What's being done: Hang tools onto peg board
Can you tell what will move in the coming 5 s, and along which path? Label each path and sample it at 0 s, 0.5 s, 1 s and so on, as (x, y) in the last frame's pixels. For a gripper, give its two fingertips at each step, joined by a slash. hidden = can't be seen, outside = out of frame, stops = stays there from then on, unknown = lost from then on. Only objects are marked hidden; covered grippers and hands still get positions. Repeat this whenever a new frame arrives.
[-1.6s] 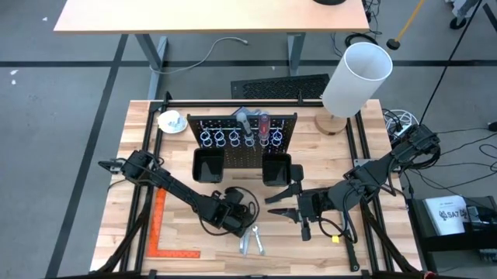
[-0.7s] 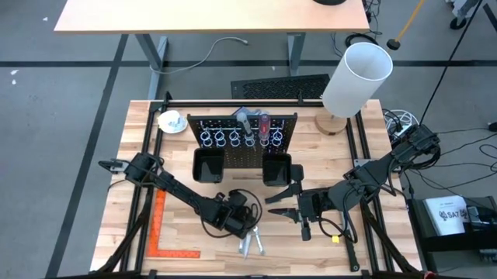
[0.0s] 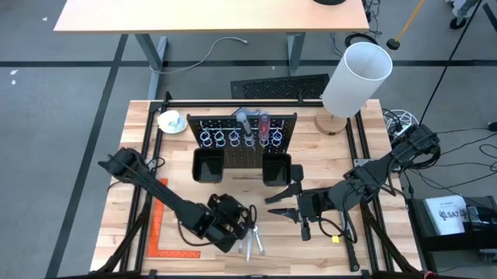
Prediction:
black-handled screwdriver: (250, 234) (240, 221) (230, 207) (223, 188) (223, 158) (222, 129) (223, 111) (225, 110) (229, 113) (232, 117) (235, 120)
robot's left gripper: (244, 208)/(244, 209) (237, 206)/(238, 206) (226, 187)/(226, 188) (204, 149)/(204, 150) (192, 114)/(193, 115) (199, 97)/(200, 97) (201, 83)/(202, 84) (207, 84)/(208, 85) (217, 93)/(218, 93) stops

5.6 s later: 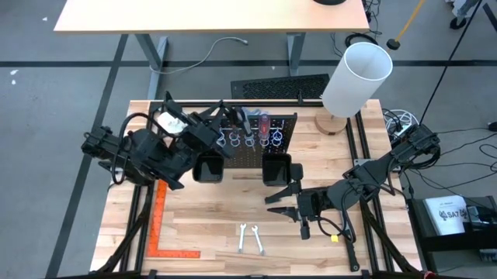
robot's left gripper: (221, 100)/(224, 102) (218, 102)/(225, 109) (214, 110)/(224, 119) (210, 114)/(220, 122) (209, 124)/(219, 132) (202, 157)/(211, 167) (210, 221)/(216, 232) (227, 268)/outside (229, 262)/(229, 274) stops
robot's right gripper: (267, 209)/(266, 200) (267, 209)/(266, 200) (267, 209)/(266, 200) (267, 209)/(266, 200) (267, 209)/(266, 200) (268, 209)/(266, 200) (269, 210)/(268, 201) (260, 231)/(259, 222) (255, 249)/(255, 240) (263, 251)/(264, 242) (264, 251)/(265, 243)

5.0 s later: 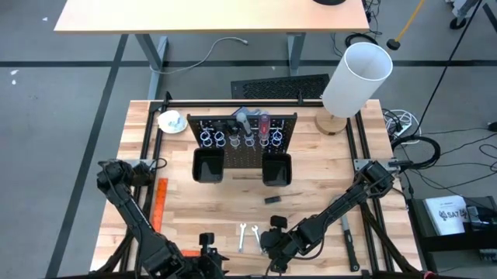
robot's left gripper: (230, 260)/(230, 271) (235, 257)/(235, 259) (242, 258)/(242, 258) (240, 251)/(240, 252) (242, 251)/(242, 251) (237, 246)/(237, 246) (231, 236)/(232, 236) (235, 240)/(235, 240) (233, 240)/(233, 240) (229, 229)/(229, 229) (227, 224)/(228, 229)
robot's right gripper: (264, 251)/(265, 243) (259, 251)/(258, 243) (249, 245)/(249, 239) (248, 246)/(248, 240) (246, 246)/(245, 240) (247, 250)/(246, 244) (244, 251)/(244, 251) stops

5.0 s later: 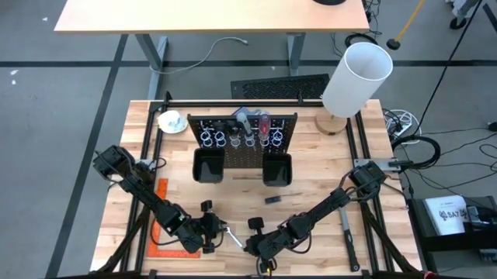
robot's right gripper: (244, 250)/(244, 250) (243, 248)/(243, 248) (242, 247)/(242, 247) (241, 249)/(241, 249) (242, 248)/(242, 248) (237, 255)/(237, 255) (236, 258)/(236, 258) (240, 252)/(240, 252) (242, 248)/(242, 248) stops

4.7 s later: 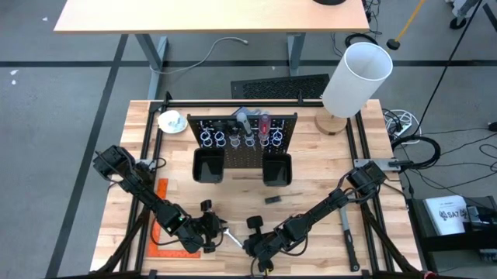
robot's left gripper: (228, 223)/(228, 228) (228, 227)/(228, 233) (221, 235)/(221, 240) (221, 235)/(221, 245) (223, 237)/(222, 247) (223, 237)/(222, 246) (223, 237)/(222, 242) (223, 236)/(223, 241) (223, 237)/(223, 238) stops

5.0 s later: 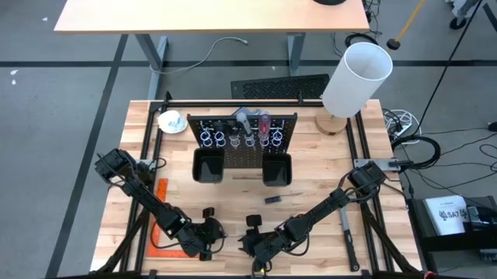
small silver wrench: (236, 238) (233, 239) (228, 233) (223, 226) (222, 209) (209, 188) (196, 168) (189, 158) (203, 194) (204, 218) (199, 183)
robot's left gripper: (226, 236)/(226, 237) (226, 239)/(225, 240) (220, 238)/(220, 239) (210, 226)/(210, 227) (204, 207)/(204, 208) (193, 179)/(193, 180) (177, 163)/(177, 164) (172, 161)/(172, 162) (186, 200)/(185, 201) (186, 222)/(186, 223) (184, 173)/(184, 174)
robot's right gripper: (239, 248)/(238, 241) (235, 256)/(234, 249) (238, 263)/(237, 257) (239, 263)/(238, 257) (241, 263)/(239, 257) stops

